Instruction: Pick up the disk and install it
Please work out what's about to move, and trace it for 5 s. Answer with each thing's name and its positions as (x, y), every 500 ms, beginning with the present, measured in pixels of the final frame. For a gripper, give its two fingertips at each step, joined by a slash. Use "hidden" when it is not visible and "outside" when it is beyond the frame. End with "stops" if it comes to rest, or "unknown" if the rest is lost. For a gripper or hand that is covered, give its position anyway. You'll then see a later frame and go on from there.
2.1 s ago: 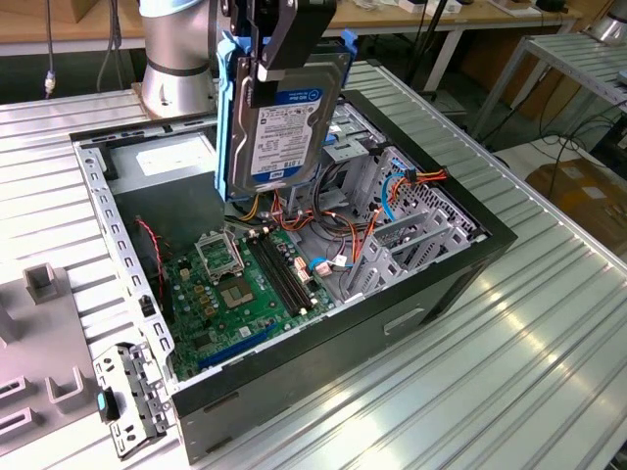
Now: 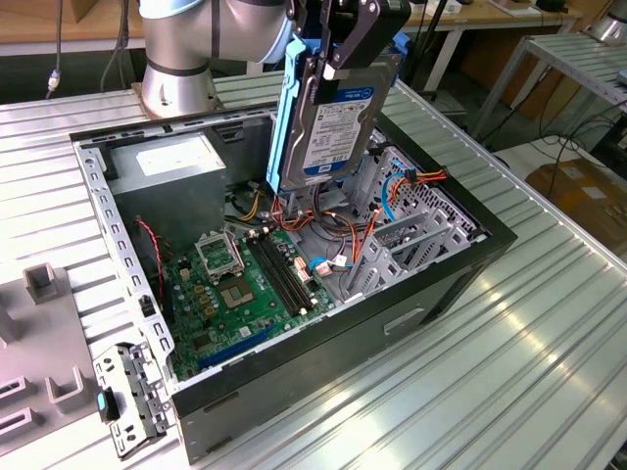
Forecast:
hard disk in blue caddy: (333, 116) (336, 118) (338, 120) (341, 122) (344, 126) (348, 131) (354, 132) (360, 130) (368, 129) (377, 128) (383, 133)
gripper: (307, 82)/(322, 100) (307, 82)/(322, 100) (310, 85)/(325, 103) (319, 94)/(335, 112) (324, 100)/(341, 118) (324, 100)/(341, 118) (325, 100)/(341, 118) (333, 98)/(350, 117) (345, 96)/(362, 114) (353, 95)/(370, 113) (361, 101)/(378, 119)

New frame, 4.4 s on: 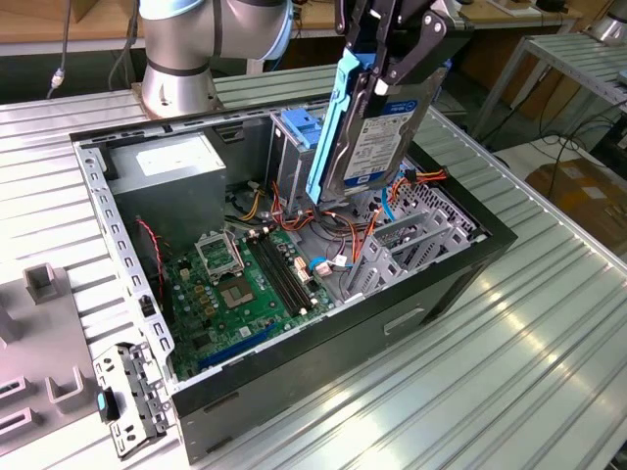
hard disk in blue caddy: (375, 127) (382, 132) (389, 138) (396, 143) (403, 146) (412, 145) (418, 145) (424, 148) (431, 154) (433, 157) (434, 160)
gripper: (352, 95)/(369, 113) (358, 99)/(375, 117) (372, 112)/(390, 130) (383, 117)/(401, 135) (390, 115)/(408, 133) (397, 114)/(415, 132) (401, 114)/(420, 131) (407, 118)/(425, 136) (418, 123)/(436, 141) (422, 127)/(441, 144) (425, 131)/(443, 148)

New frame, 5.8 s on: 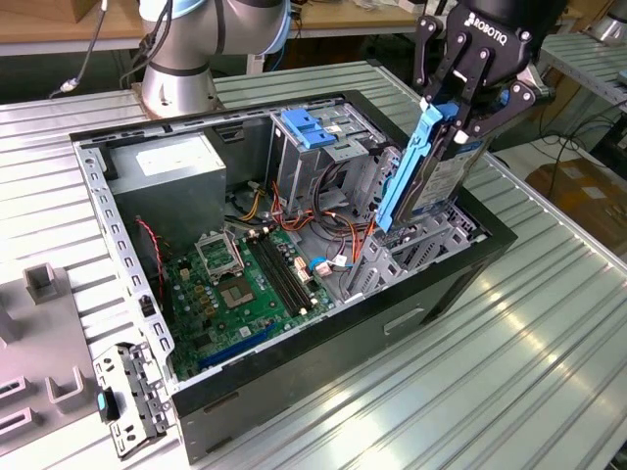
hard disk in blue caddy: (437, 164) (436, 171) (436, 176) (435, 179) (434, 180) (433, 182) (432, 183) (424, 199) (416, 215) (407, 231) (399, 246)
gripper: (426, 138)/(444, 155) (426, 144)/(443, 161) (426, 150)/(444, 167) (425, 152)/(443, 169) (425, 152)/(443, 170) (424, 153)/(442, 170) (422, 156)/(440, 173) (421, 158)/(439, 175) (421, 158)/(439, 176) (415, 164)/(436, 185) (411, 171)/(432, 193)

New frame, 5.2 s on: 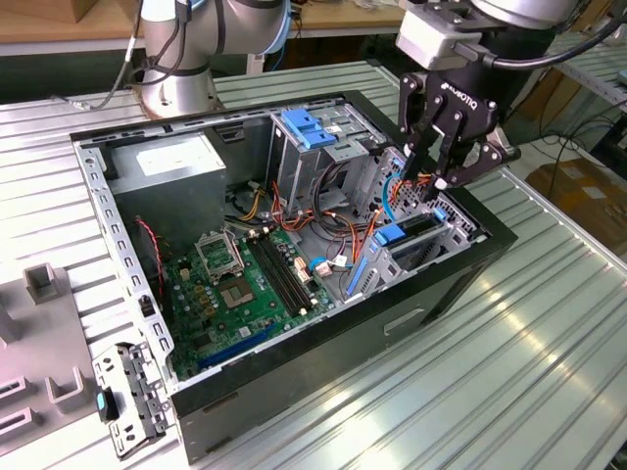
gripper: (410, 174)/(430, 196) (410, 190)/(418, 199) (411, 201)/(412, 202) (408, 208)/(408, 209) (408, 208)/(408, 209) (408, 208)/(408, 209) (409, 208)/(409, 208) (418, 205)/(419, 205) (438, 197)/(438, 197) (447, 193)/(448, 194) (450, 190)/(450, 190)

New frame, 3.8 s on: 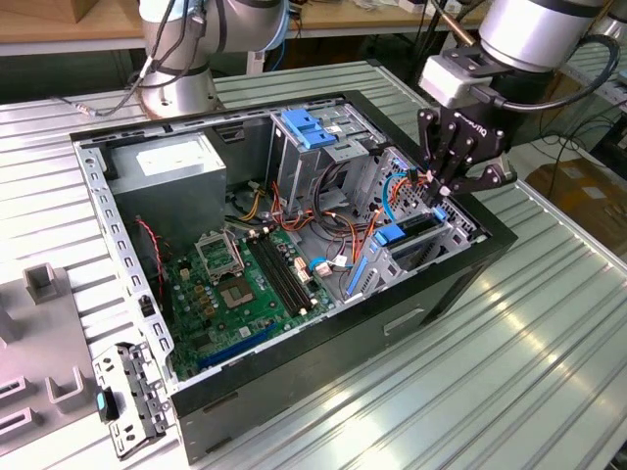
gripper: (428, 201)/(428, 201) (447, 194)/(447, 194) (449, 192)/(449, 192) (452, 186)/(452, 186) (454, 184)/(454, 184) (455, 182)/(456, 182) (457, 182)/(457, 182) (458, 175)/(458, 175) (456, 171)/(456, 171) (449, 163)/(458, 168) (446, 157)/(461, 165)

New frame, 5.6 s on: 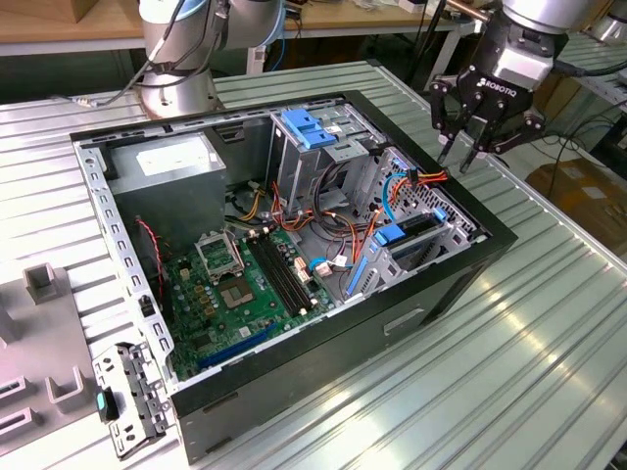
gripper: (443, 157)/(463, 166) (442, 160)/(462, 167) (440, 164)/(460, 169) (438, 167)/(458, 171) (439, 170)/(457, 173) (447, 168)/(452, 169) (444, 169)/(449, 170) stops

